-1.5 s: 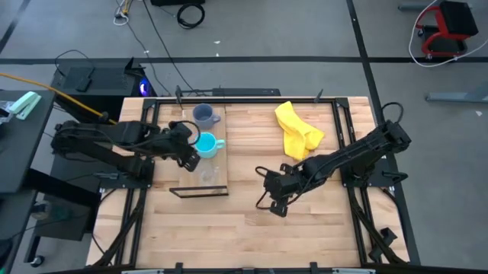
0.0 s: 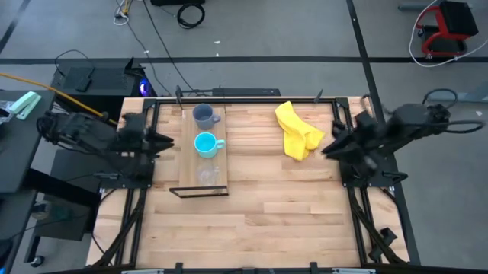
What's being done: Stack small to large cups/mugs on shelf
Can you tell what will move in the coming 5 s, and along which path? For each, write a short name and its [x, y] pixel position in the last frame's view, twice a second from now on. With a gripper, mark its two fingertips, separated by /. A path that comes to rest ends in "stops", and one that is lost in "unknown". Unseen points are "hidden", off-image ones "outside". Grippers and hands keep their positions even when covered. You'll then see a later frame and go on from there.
robot's left gripper: [175, 141]/[176, 145] [171, 149]/[169, 153] [153, 147]/[150, 151] [162, 156]/[160, 160] [175, 166]/[173, 169] [185, 170]/[183, 174] [187, 173]/[186, 176] stops
robot's right gripper: [323, 160]/[319, 156] [361, 157]/[355, 153] [379, 146]/[372, 143] [365, 154]/[360, 150] [351, 164]/[346, 161] [324, 181]/[320, 177] [313, 190]/[311, 186] stops

